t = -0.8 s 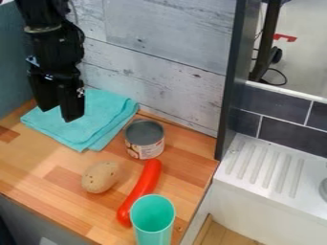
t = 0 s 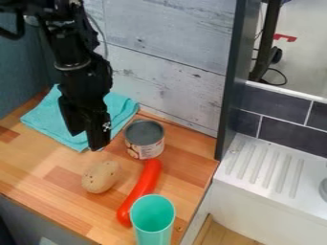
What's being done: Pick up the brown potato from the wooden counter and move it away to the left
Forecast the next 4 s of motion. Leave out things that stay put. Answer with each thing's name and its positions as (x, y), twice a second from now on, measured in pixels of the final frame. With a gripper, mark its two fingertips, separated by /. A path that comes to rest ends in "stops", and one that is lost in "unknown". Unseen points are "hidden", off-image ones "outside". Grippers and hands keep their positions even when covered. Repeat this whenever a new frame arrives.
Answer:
brown potato: (101, 177) (101, 177) (100, 178) (95, 172) (81, 153) hidden hidden hidden hidden
black robot gripper: (78, 132)/(100, 148) (85, 154)/(106, 169) (87, 177)/(107, 193) (82, 177)/(100, 190) (68, 158)/(87, 172) (11, 158)/(14, 173) outside outside outside

